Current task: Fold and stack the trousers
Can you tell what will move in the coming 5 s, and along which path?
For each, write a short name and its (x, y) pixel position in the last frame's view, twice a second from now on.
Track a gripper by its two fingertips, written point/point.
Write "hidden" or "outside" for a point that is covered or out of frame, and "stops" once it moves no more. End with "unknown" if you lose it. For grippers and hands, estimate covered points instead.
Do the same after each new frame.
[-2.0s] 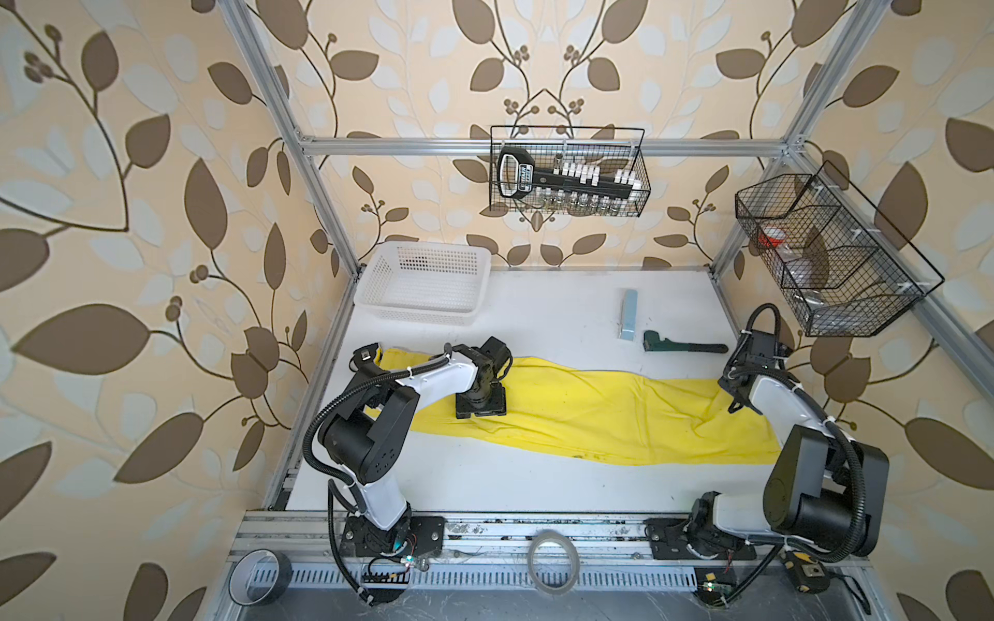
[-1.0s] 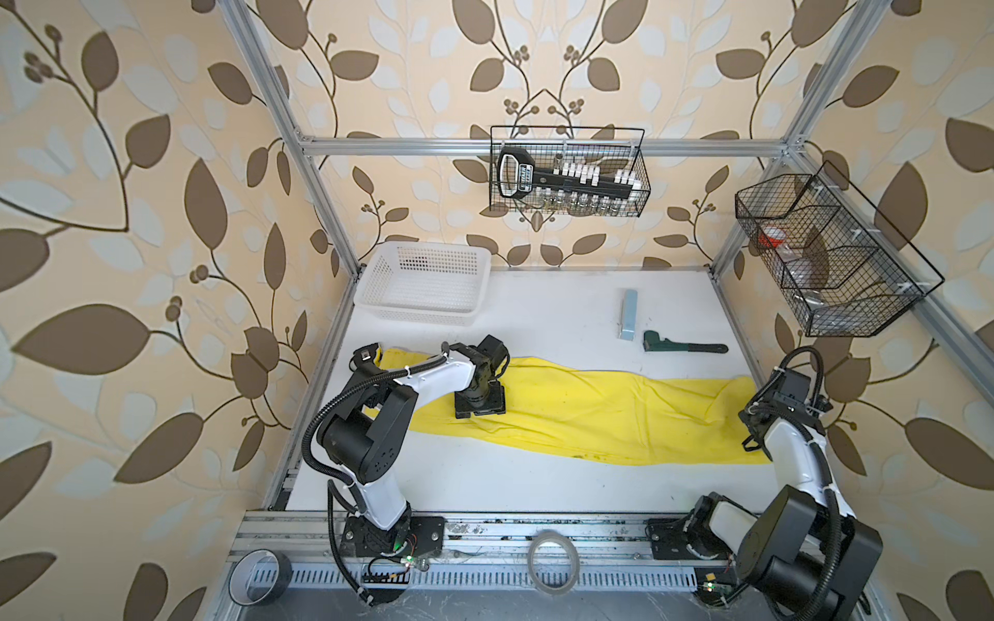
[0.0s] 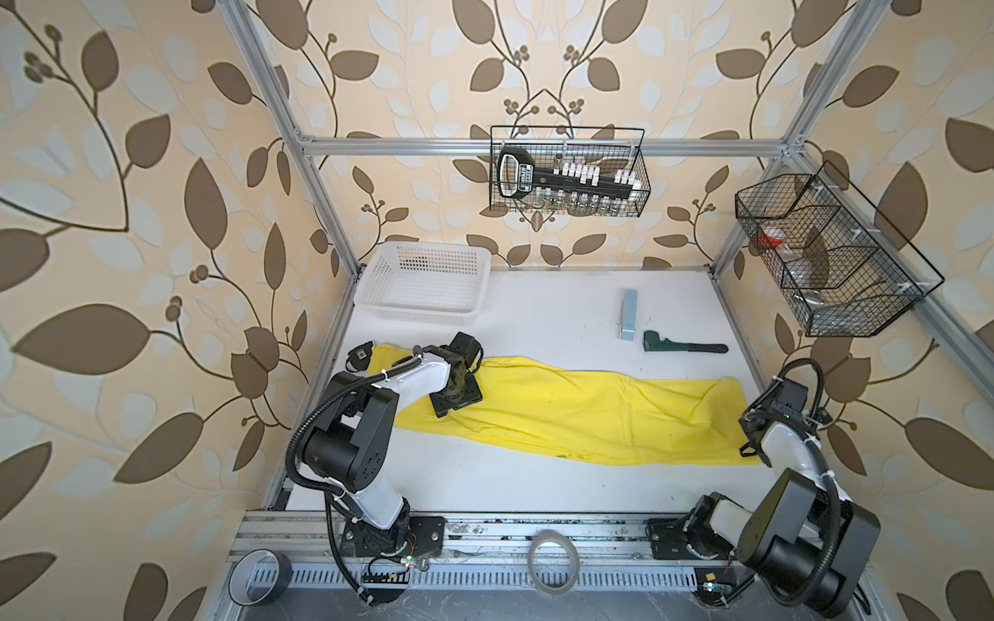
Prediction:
yellow trousers: (570, 410) (568, 411) (566, 411) (564, 410) (565, 408) (561, 405) (541, 404) (522, 403) stops
left gripper: (440, 415)/(478, 399) (432, 418)/(477, 399) (429, 415)/(478, 397) (427, 412)/(479, 394) (422, 408)/(477, 392) (415, 404)/(471, 388) (409, 402)/(465, 385) (402, 400)/(458, 382) (398, 403)/(455, 383) (399, 407)/(456, 387) (403, 410)/(460, 389)
right gripper: (742, 421)/(752, 442) (747, 415)/(755, 438) (739, 412)/(749, 436) (730, 409)/(744, 434) (736, 401)/(751, 426) (723, 388)/(735, 410) (648, 380)/(658, 396) (583, 373)/(591, 386) (534, 374)/(543, 388) (510, 374)/(519, 389) (544, 350)/(551, 371)

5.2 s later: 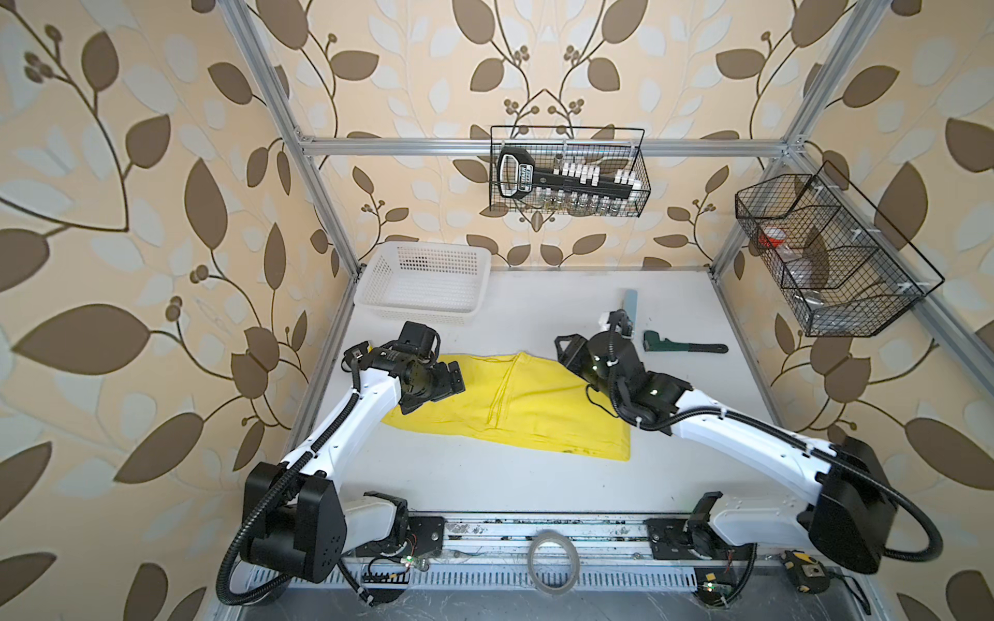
yellow trousers: (516, 404) (513, 403) (511, 402) (511, 402) (510, 402) (506, 400) (503, 399) (503, 399) (514, 396) (545, 388) (557, 382)
left gripper: (405, 411)/(461, 390) (450, 395)/(496, 383) (481, 384)/(517, 379) (486, 381)/(514, 379) (480, 380)/(510, 378) (469, 379)/(503, 377) (469, 381)/(503, 381) (463, 378)/(500, 383) (450, 374)/(496, 377) (432, 380)/(481, 381) (411, 402)/(456, 394)
right gripper: (558, 340)/(564, 363) (593, 375)/(601, 393) (612, 397)/(622, 412) (608, 396)/(619, 412) (605, 394)/(616, 411) (601, 394)/(612, 410) (600, 395)/(611, 411) (598, 393)/(605, 407) (626, 387)/(631, 400) (658, 367)/(664, 379) (646, 338)/(652, 351)

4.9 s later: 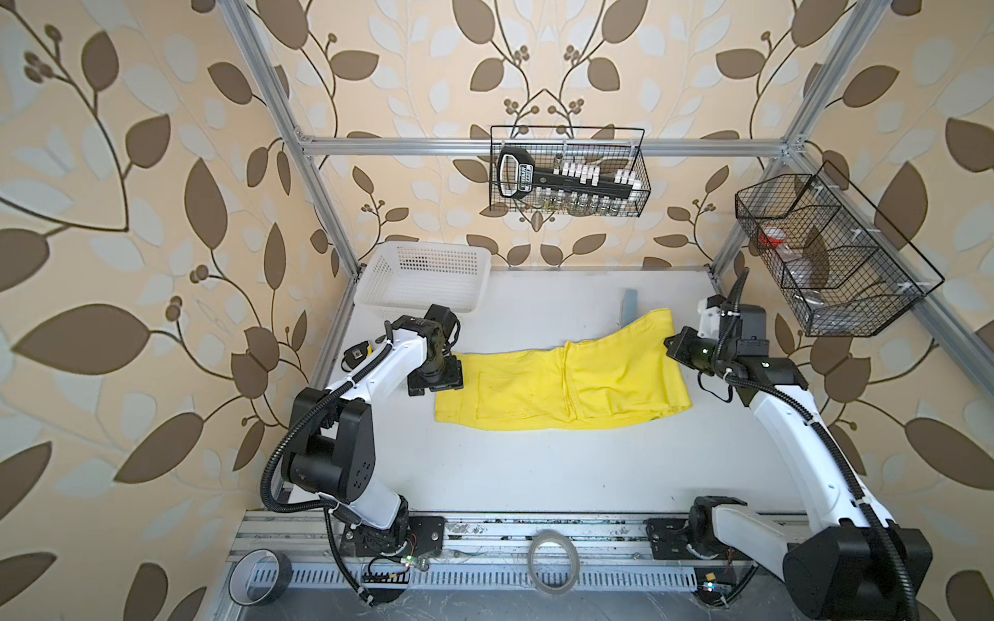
yellow trousers: (568, 380) (534, 384) (514, 387) (505, 390) (503, 388) (502, 390) (502, 393) (501, 391) (500, 388) stops
left gripper: (413, 394)/(460, 388) (409, 414)/(449, 403) (410, 418)/(446, 405) (407, 419)/(443, 407) (396, 411)/(433, 397) (393, 410)/(433, 391) (404, 402)/(441, 384) (417, 388)/(448, 375) (423, 372)/(455, 364) (430, 346)/(463, 343) (437, 342)/(467, 340)
right gripper: (666, 342)/(671, 354) (589, 337)/(598, 349) (511, 346)/(520, 357) (469, 363)/(480, 373) (458, 366)/(469, 379) (449, 356)/(461, 370) (491, 341)/(505, 360) (540, 356)/(551, 376) (549, 387)/(558, 404) (545, 401)/(556, 419) (545, 404)/(555, 426)

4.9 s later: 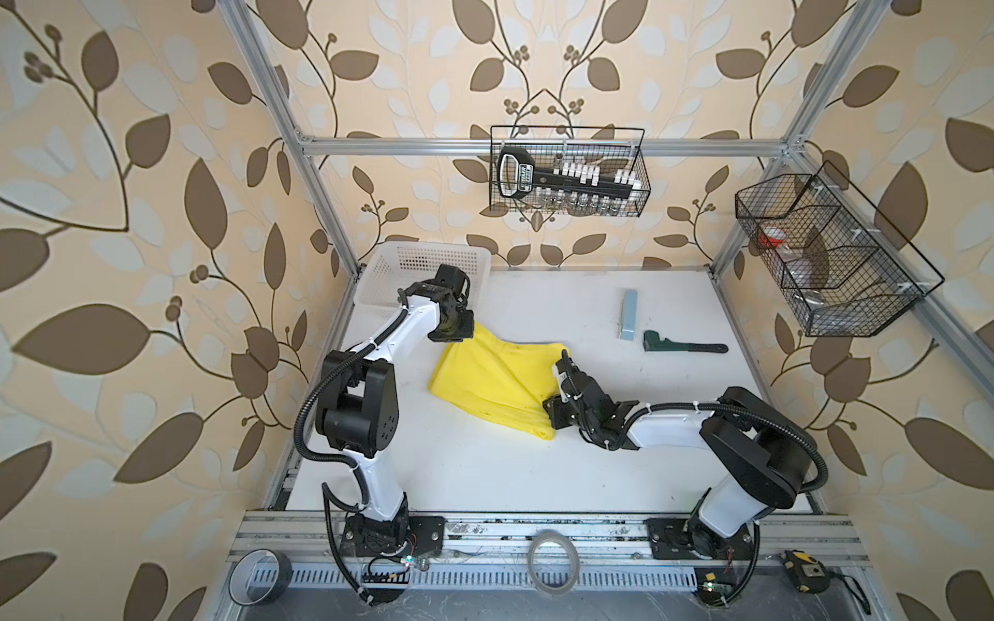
yellow trousers: (497, 382) (497, 383) (499, 383) (500, 381) (504, 376) (506, 376) (511, 382) (511, 382) (511, 382) (512, 380) (525, 367)
left gripper: (436, 342)/(467, 338) (438, 345)/(467, 345) (427, 346)/(463, 346) (421, 368)/(461, 366) (428, 366)/(464, 359) (436, 369)/(467, 360) (435, 391)/(467, 383) (435, 377)/(469, 370) (436, 361)/(471, 355) (428, 360)/(469, 356) (413, 354)/(460, 351)
right gripper: (545, 404)/(554, 425) (547, 404)/(556, 428) (553, 365)/(562, 390) (540, 363)/(548, 383) (550, 361)/(555, 379) (559, 357)/(565, 376) (547, 374)/(556, 397) (548, 404)/(555, 427) (525, 398)/(531, 421) (497, 397)/(500, 419) (506, 378)/(509, 399)

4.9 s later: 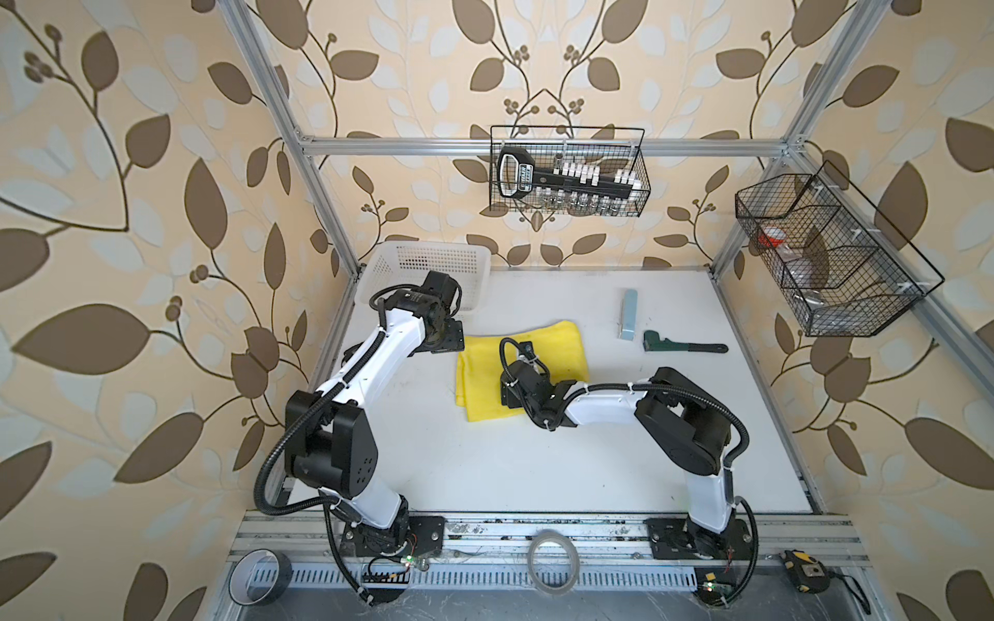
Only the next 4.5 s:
yellow trousers: (522, 371) (538, 352) (553, 332) (552, 313) stops
left gripper: (415, 352)/(461, 349) (409, 361)/(456, 358) (403, 370)/(451, 367) (404, 372)/(452, 369) (405, 370)/(453, 367) (413, 367)/(449, 368) (422, 364)/(444, 369) (419, 366)/(440, 367) (416, 369)/(436, 366) (415, 378)/(436, 374)
right gripper: (503, 383)/(506, 405) (517, 354)/(520, 374) (532, 325)/(533, 344) (530, 303)/(531, 321) (534, 284)/(537, 303) (591, 312)/(592, 330) (656, 352)/(655, 369) (652, 358)/(650, 379) (648, 363)/(646, 388) (648, 362)/(646, 387)

